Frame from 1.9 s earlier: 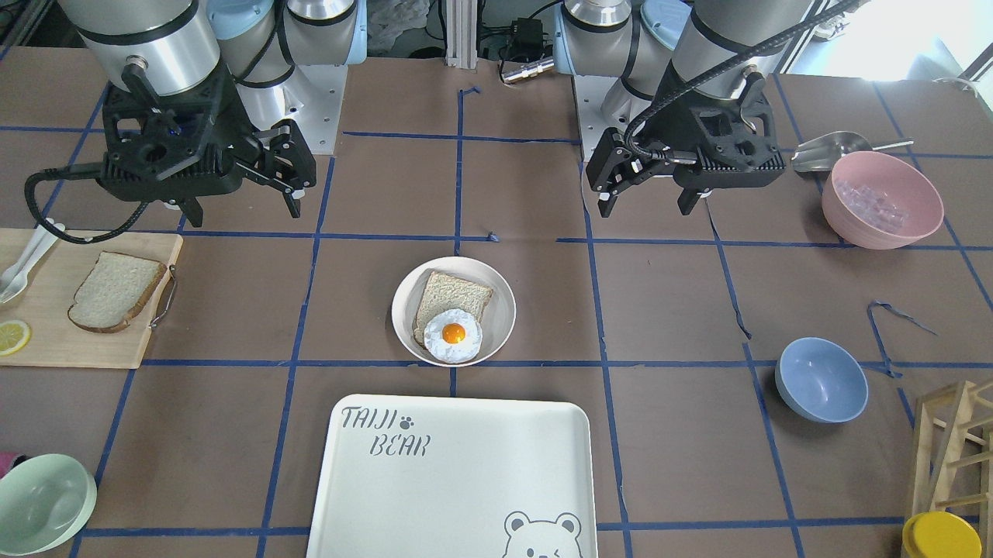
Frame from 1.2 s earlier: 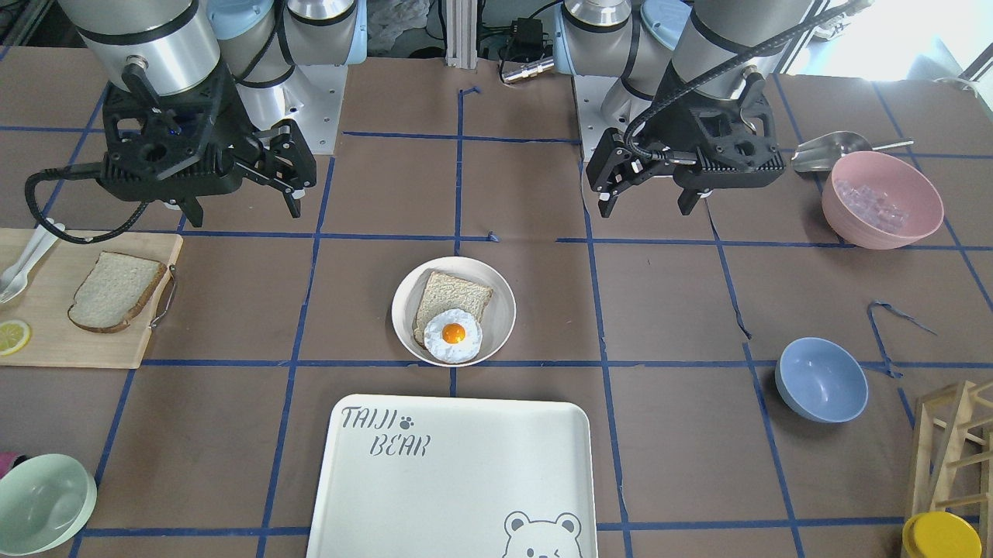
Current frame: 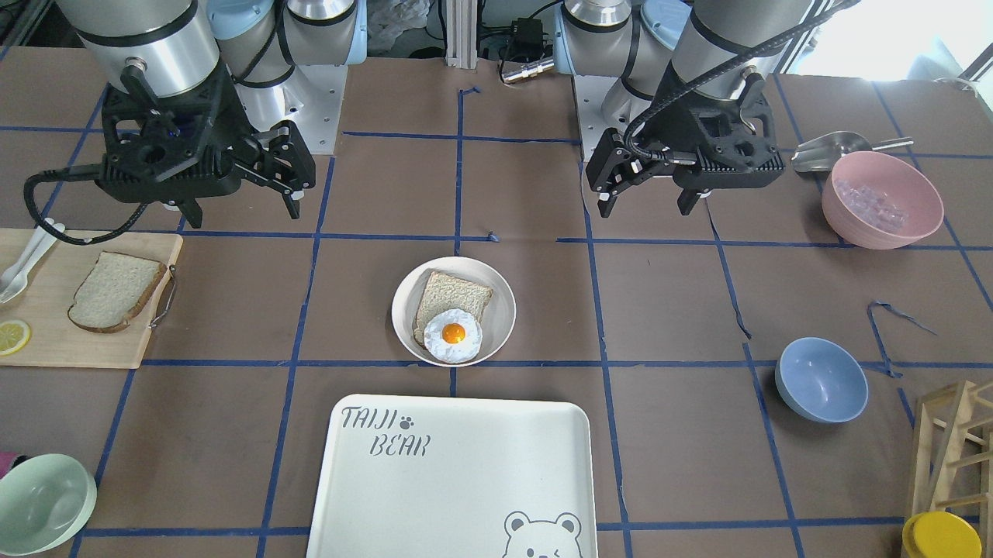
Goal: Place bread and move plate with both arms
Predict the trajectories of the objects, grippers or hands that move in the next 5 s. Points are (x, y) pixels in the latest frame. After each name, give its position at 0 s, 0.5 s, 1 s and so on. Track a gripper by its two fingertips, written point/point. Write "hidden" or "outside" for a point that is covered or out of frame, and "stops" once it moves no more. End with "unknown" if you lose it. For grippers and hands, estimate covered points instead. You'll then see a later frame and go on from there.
robot's right gripper: (293, 213)/(204, 221) (272, 218)/(185, 223) (254, 220)/(166, 222) (180, 240)/(100, 229) (165, 271)/(105, 254) (154, 299)/(98, 281) (146, 311)/(92, 292) (140, 310)/(90, 291) (138, 316)/(85, 295) (142, 320)/(92, 300) (133, 315)/(104, 304)

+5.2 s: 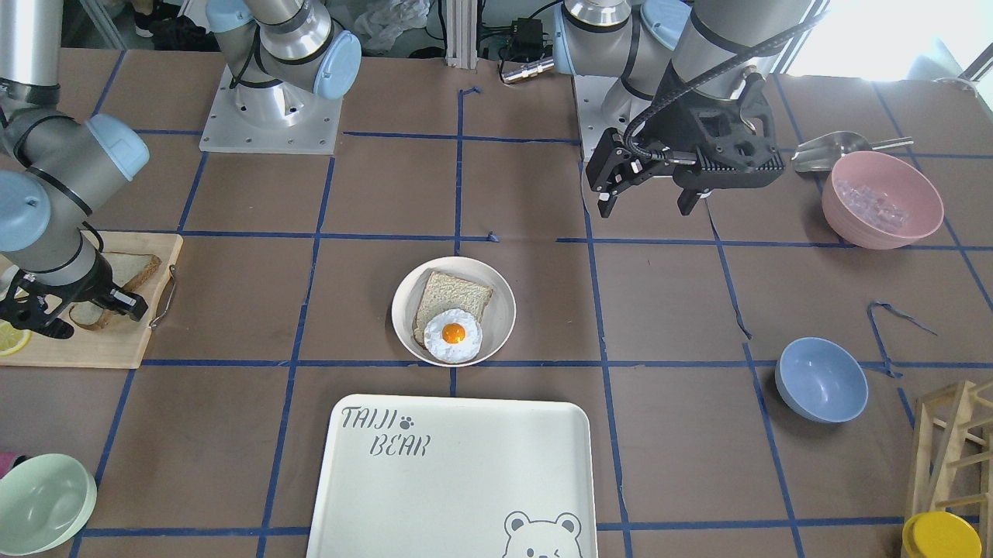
bread slice with brown crust: (115, 288) (113, 277) (112, 271) (235, 282) (389, 299) (425, 302) (442, 303) (453, 304) stops
robot's left gripper: (677, 208)/(605, 211) (677, 208)/(605, 211) (677, 208)/(605, 211) (677, 208)/(605, 211) (677, 208)/(605, 211) (678, 208)/(605, 211) (678, 208)/(605, 211) (678, 208)/(605, 211) (681, 212)/(608, 214) (673, 227)/(602, 228) (622, 271)/(560, 271)
robot's right gripper: (123, 311)/(115, 307) (118, 298)/(114, 296) (110, 292)/(107, 291) (225, 304)/(225, 304) (378, 321)/(378, 321) (434, 317)/(434, 317) (441, 314)/(441, 314) (443, 317)/(438, 313) (461, 339)/(420, 313) (367, 333)/(303, 309) (277, 233)/(189, 231)

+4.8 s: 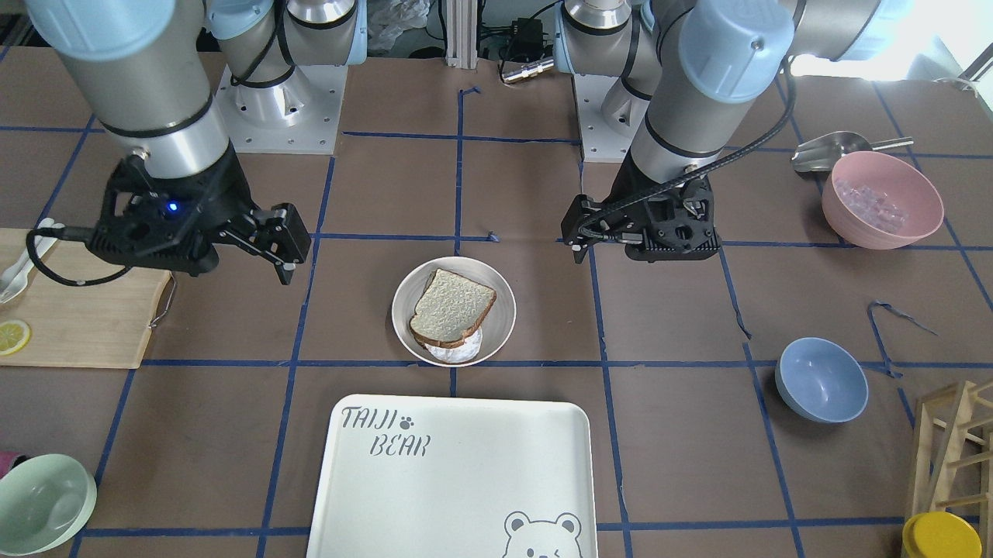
bread slice with brown crust: (452, 308) (452, 308) (452, 308) (453, 308) (459, 306) (465, 315) (471, 331) (476, 362) (477, 408) (469, 438) (461, 467)
round white plate: (453, 312) (453, 312) (453, 312) (455, 311) (461, 309) (468, 318) (475, 334) (482, 366) (483, 413) (475, 442) (467, 470)
fried egg: (453, 335) (453, 335) (453, 335) (454, 335) (460, 334) (467, 344) (474, 361) (481, 396) (483, 447) (476, 477) (468, 506)
robot's left gripper: (643, 255)/(578, 256) (590, 284)/(534, 283) (562, 293)/(514, 290) (544, 299)/(510, 298) (531, 305)/(519, 304) (527, 306)/(525, 305) (535, 313)/(532, 313) (548, 346)/(545, 346) (552, 404)/(550, 404) (546, 445)/(544, 445) (539, 457)/(527, 458)
robot's right gripper: (288, 278)/(206, 270) (283, 196)/(192, 201) (265, 199)/(172, 202) (252, 199)/(157, 199) (275, 195)/(184, 198) stops

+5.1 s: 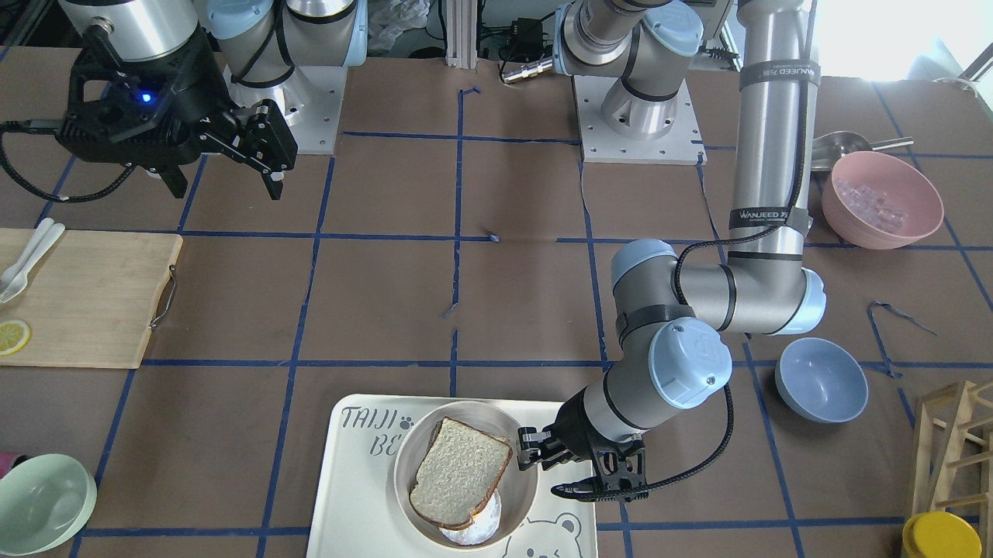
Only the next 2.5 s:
robot's left gripper: (541, 459)/(523, 459) (572, 421)/(514, 420) (619, 290)/(554, 289) (659, 181)/(590, 180) (683, 186)/(609, 181) (687, 190)/(612, 184)

